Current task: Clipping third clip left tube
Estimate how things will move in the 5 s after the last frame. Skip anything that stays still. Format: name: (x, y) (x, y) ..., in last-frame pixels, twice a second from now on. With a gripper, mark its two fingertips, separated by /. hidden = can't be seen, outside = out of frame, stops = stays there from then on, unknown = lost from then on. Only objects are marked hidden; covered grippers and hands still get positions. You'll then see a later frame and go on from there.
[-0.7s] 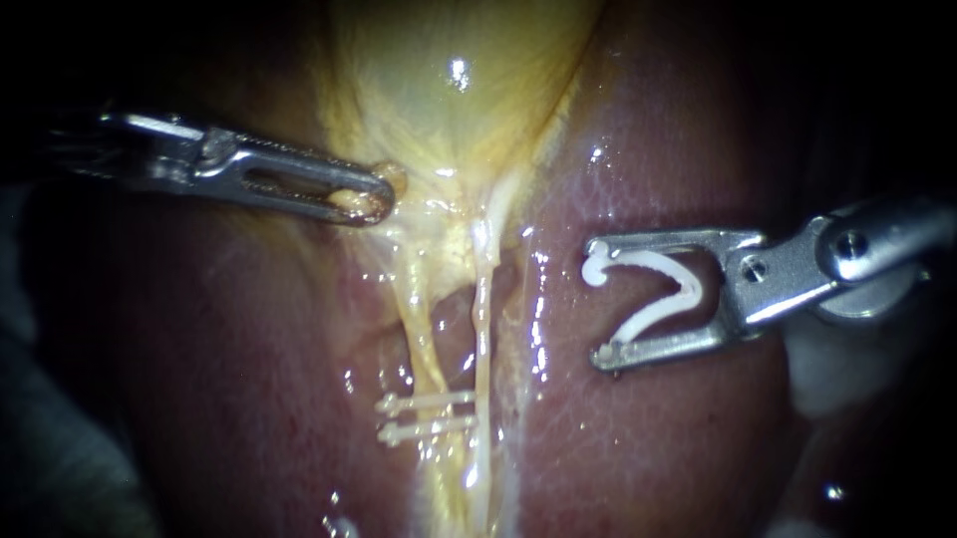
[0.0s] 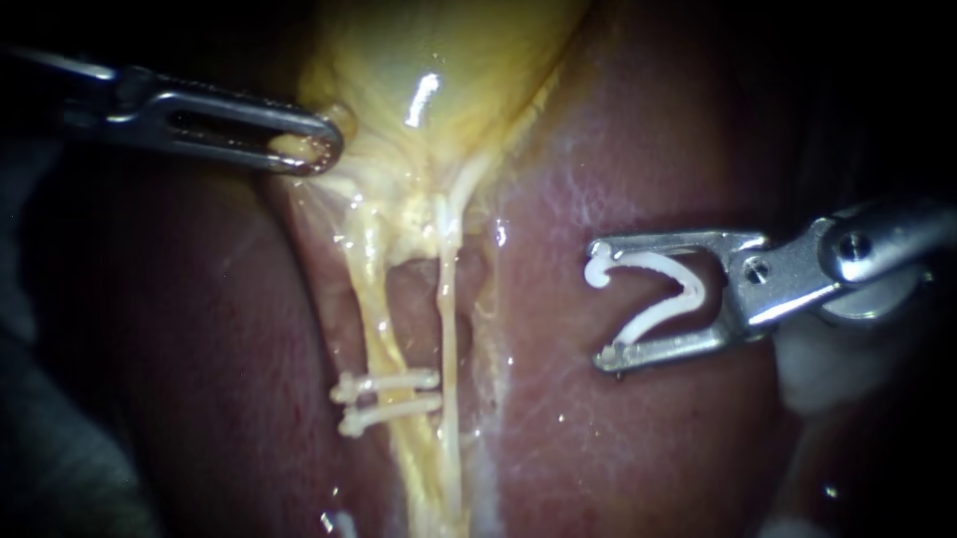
white surgical clip: (644, 296) (606, 317) (563, 318) (519, 314) (475, 310) (442, 325) (403, 330) (360, 325) (353, 321) (354, 317) (353, 309)
right gripper: (591, 248)/(597, 360) (552, 272)/(557, 380) (512, 276)/(515, 377) (472, 276)/(472, 368) (431, 276)/(430, 359) (395, 293)/(399, 375) (353, 299)/(361, 379) (307, 294)/(318, 371) (296, 288)/(307, 365) (293, 281)/(304, 360) (292, 282)/(301, 344)

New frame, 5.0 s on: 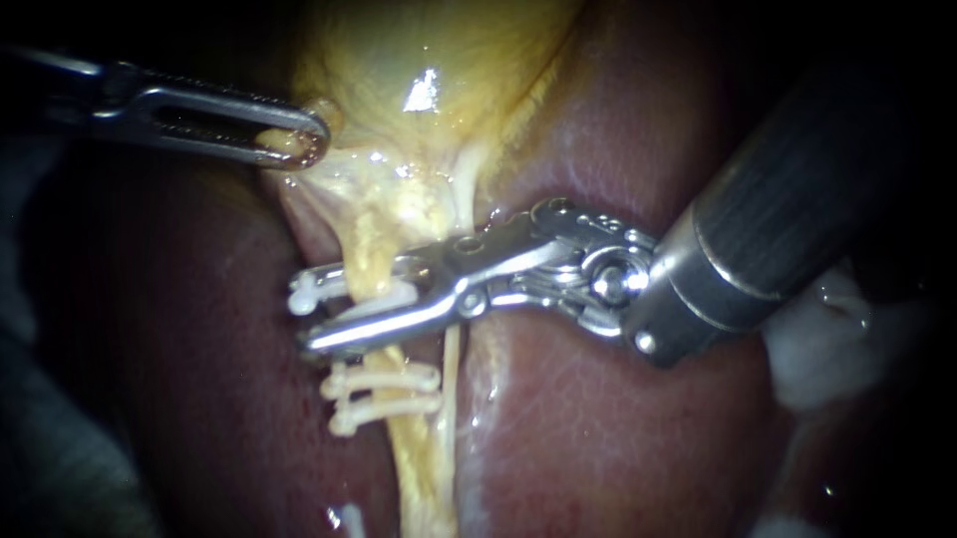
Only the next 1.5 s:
right gripper: (292, 282)/(301, 344) (287, 294)/(291, 331) (283, 303)/(285, 321) (284, 302)/(287, 320)

